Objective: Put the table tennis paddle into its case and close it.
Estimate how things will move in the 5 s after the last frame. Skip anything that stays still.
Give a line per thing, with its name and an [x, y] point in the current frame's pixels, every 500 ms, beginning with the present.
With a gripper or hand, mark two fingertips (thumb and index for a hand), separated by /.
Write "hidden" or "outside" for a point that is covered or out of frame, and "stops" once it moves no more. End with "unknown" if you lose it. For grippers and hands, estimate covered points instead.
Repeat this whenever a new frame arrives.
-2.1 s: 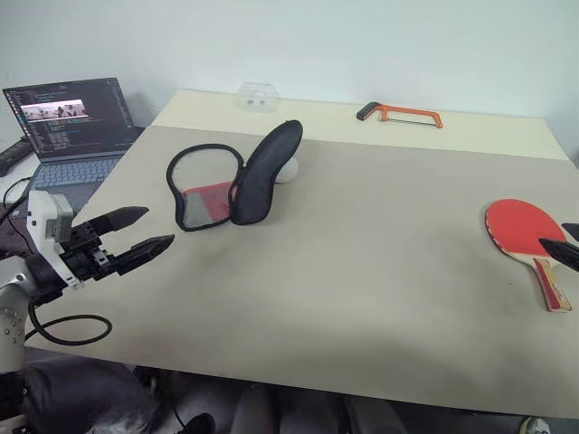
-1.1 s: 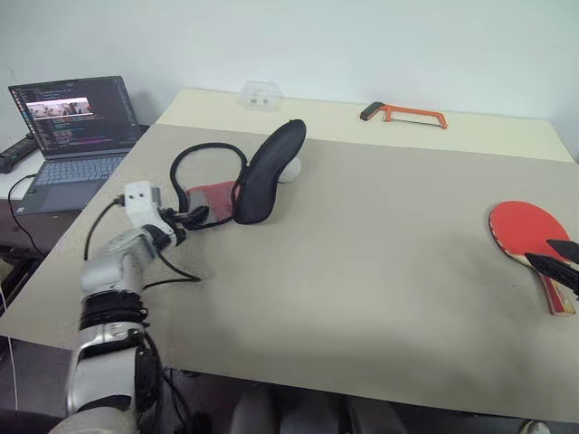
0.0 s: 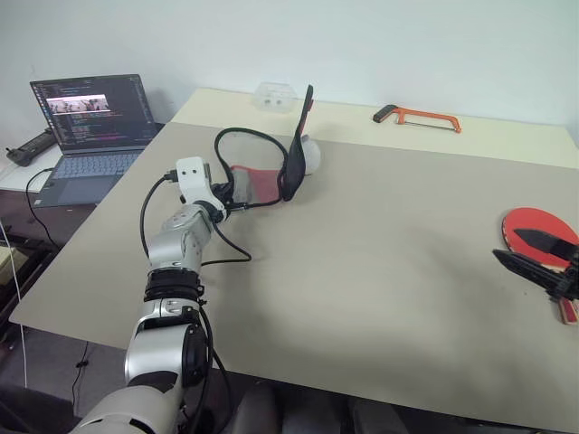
red and black paddle case: [264, 161] [307, 168] [336, 178] [353, 187] [361, 190] [367, 190] [373, 190] [384, 196] [392, 199] [402, 200] [400, 200]
blue and white plush zipper charm: [305, 156] hidden hidden [344, 170] stops
left gripper: [232, 186]/[234, 190] [250, 183]/[253, 187] [268, 187]/[271, 191] [289, 194]/[292, 198] [300, 196]/[303, 199] [309, 193]/[312, 196] [318, 190]/[321, 193] [328, 196]/[332, 199] [337, 199]/[345, 203] [353, 193]/[379, 207] [359, 196]/[377, 224]
right gripper: [492, 250]/[513, 230] [449, 246]/[465, 220] [431, 241]/[445, 213] [423, 234]/[437, 204] [418, 230]/[432, 199] [413, 228]/[427, 196] [407, 225]/[421, 192] [405, 225]/[419, 191] [405, 224]/[422, 192] [427, 219]/[457, 199] [496, 228]/[538, 218]

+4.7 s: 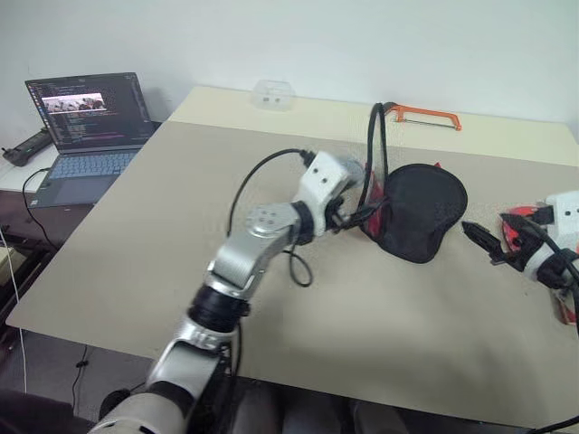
red and black paddle case: [409, 201] [394, 200] [391, 200] [385, 199] [383, 198] [383, 196] [383, 195] [377, 193] [379, 193] [382, 193] [385, 193]
red table tennis paddle: [543, 250] [544, 250] [542, 249] [544, 246] [541, 221] [495, 186] [418, 168] [413, 176] [413, 183] [413, 189] [413, 194]
blue and white plush zipper charm: [347, 171] [348, 171] [346, 171] [341, 170] [338, 170] [338, 168] [338, 165] [333, 164] [334, 164] [337, 164] [340, 165]
left gripper: [361, 177]/[389, 199] [357, 209]/[369, 241] [334, 220]/[340, 255] [331, 222]/[335, 257] [330, 223]/[335, 257] [322, 229]/[328, 262] [309, 241]/[316, 271] [305, 243]/[314, 272] [299, 229]/[309, 257] [292, 211]/[303, 238] [285, 193]/[298, 220]
right gripper: [461, 222]/[500, 214] [518, 232]/[563, 220] [540, 269]/[576, 248] [541, 273]/[568, 244] [527, 250]/[550, 230] [474, 215]/[493, 212] [403, 195]/[418, 197] [397, 199]/[411, 201] [399, 194]/[421, 194] [404, 186]/[434, 185] [409, 179]/[448, 176]

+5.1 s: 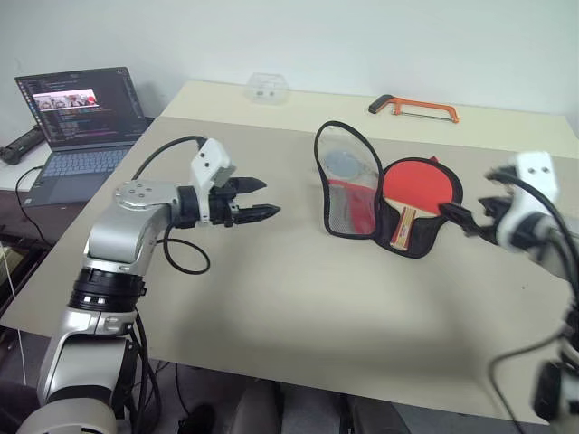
red and black paddle case: [387, 194] [384, 194] [388, 196] [408, 201] [406, 202] [411, 204] [403, 204] [395, 203] [392, 205] [387, 218] [371, 255]
red table tennis paddle: [415, 194] [412, 195] [411, 195] [411, 196] [406, 195] [411, 197] [402, 198] [394, 197] [390, 200] [386, 213] [369, 249]
blue and white plush zipper charm: [342, 165] [340, 167] [338, 168] [338, 169] [332, 168] [336, 170] [328, 172] [321, 171] [321, 173] [322, 175] [324, 180]
left gripper: [267, 184]/[281, 209] [287, 197]/[295, 208] [316, 203]/[320, 207] [391, 194]/[395, 198] [380, 172]/[384, 176] [306, 220]/[317, 244] [287, 234]/[300, 265] [286, 233]/[300, 264] [286, 234]/[300, 265] [283, 236]/[297, 267] [275, 241]/[289, 274]
right gripper: [440, 206]/[479, 200] [478, 237]/[506, 218] [502, 257]/[523, 231] [504, 252]/[530, 227] [472, 234]/[482, 232] [438, 235]/[444, 251] [416, 230]/[424, 250] [396, 224]/[402, 242] [389, 229]/[393, 241] [383, 250]/[384, 258] [372, 303]/[373, 311]

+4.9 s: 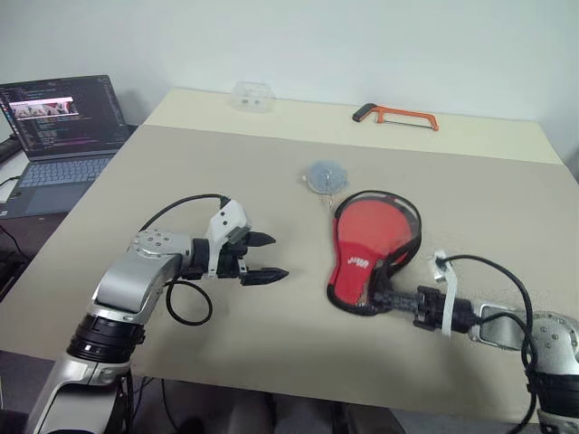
red and black paddle case: [374, 249] [361, 282] [354, 299] [349, 308] stops
red table tennis paddle: [372, 242] [360, 274] [353, 289] [348, 298] stops
blue and white plush zipper charm: [326, 177] [319, 191] [303, 200] [292, 205] [294, 206] [295, 206] [298, 205] [297, 205] [302, 206] [309, 206] [312, 207]
left gripper: [276, 241]/[289, 273] [273, 243]/[285, 276] [271, 245]/[284, 277] [271, 244]/[283, 277] [271, 245]/[284, 277] [268, 221]/[283, 253] [273, 180]/[289, 209] [283, 178]/[300, 205] [297, 193]/[311, 217] [307, 200]/[316, 215] [310, 201]/[318, 215]
right gripper: [373, 295]/[374, 303] [369, 335]/[370, 343] [364, 355]/[365, 362] [359, 367]/[360, 374] [357, 368]/[355, 386] [388, 345]/[391, 332] [356, 296]/[372, 267] [316, 271]/[340, 251] [316, 263]/[343, 248] [334, 270]/[359, 248] [330, 283]/[353, 255]

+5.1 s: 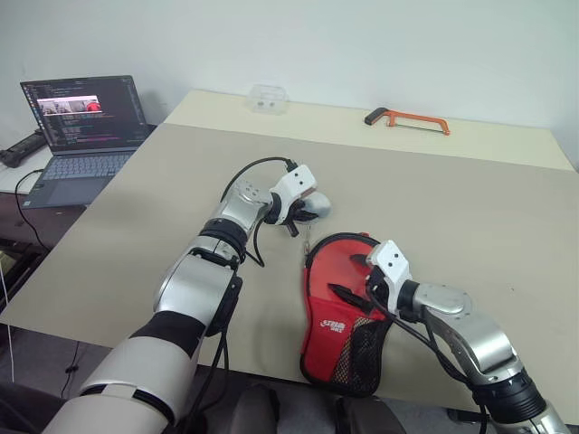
blue and white plush zipper charm: [312, 207] [327, 201] [341, 190] hidden hidden [396, 231] [403, 234] [412, 237] [424, 244] [430, 248] [430, 249]
white handheld controller: hidden hidden [61, 150] [83, 207] [27, 306] hidden hidden hidden hidden hidden hidden
left gripper: [310, 202]/[318, 215] [324, 196]/[333, 210] [340, 185]/[346, 197] [383, 189]/[385, 199] [396, 238]/[398, 249] [392, 227]/[394, 243] [376, 203]/[376, 240] [333, 234]/[335, 274] [342, 253]/[354, 288] [361, 260]/[377, 293] [364, 257]/[383, 289]
right gripper: [327, 285]/[350, 256] [330, 284]/[352, 255] [328, 286]/[350, 254] [326, 293]/[346, 259] [318, 293]/[338, 259] [317, 294]/[335, 259] [325, 300]/[339, 263] [357, 319]/[365, 278] [394, 267]/[410, 234] [407, 245]/[430, 220] [407, 255]/[430, 231]
hand on the left: outside outside [65, 172]/[87, 129] [69, 247]/[130, 202] [1, 337]/[93, 301] [0, 271]/[50, 249] outside outside outside outside outside

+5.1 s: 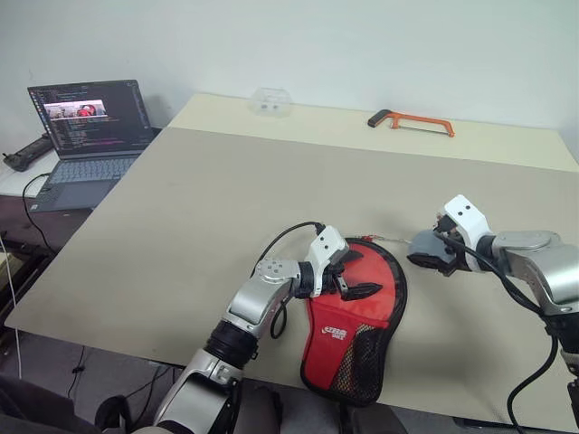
red and black paddle case: [354, 316] [354, 316] [355, 316] [357, 317] [359, 319] [363, 323] [365, 326] [365, 326] [362, 325] stops
red table tennis paddle: [354, 305] [354, 305] [355, 305] [356, 307] [358, 308] [362, 312] [365, 316] [365, 316] [362, 314] stops
blue and white plush zipper charm: [430, 250] [427, 251] [435, 256] [484, 264] [475, 352] [439, 426] hidden hidden [437, 425] [441, 415] [434, 431]
left gripper: [364, 255]/[383, 287] [366, 259]/[381, 295] [368, 259]/[382, 294] [372, 259]/[385, 295] [374, 260]/[386, 297] [383, 262]/[396, 299] [386, 266]/[399, 303] [386, 266]/[399, 303] [385, 269]/[396, 308] [355, 262]/[362, 299] [321, 244]/[324, 280]
right gripper: [407, 257]/[431, 232] [415, 254]/[429, 238] [422, 259]/[437, 241] [472, 267]/[484, 251] [469, 364]/[477, 342] [441, 431]/[438, 412] outside [432, 432]/[427, 428] [466, 432]/[420, 392] [463, 373]/[440, 322] [455, 317]/[442, 270]

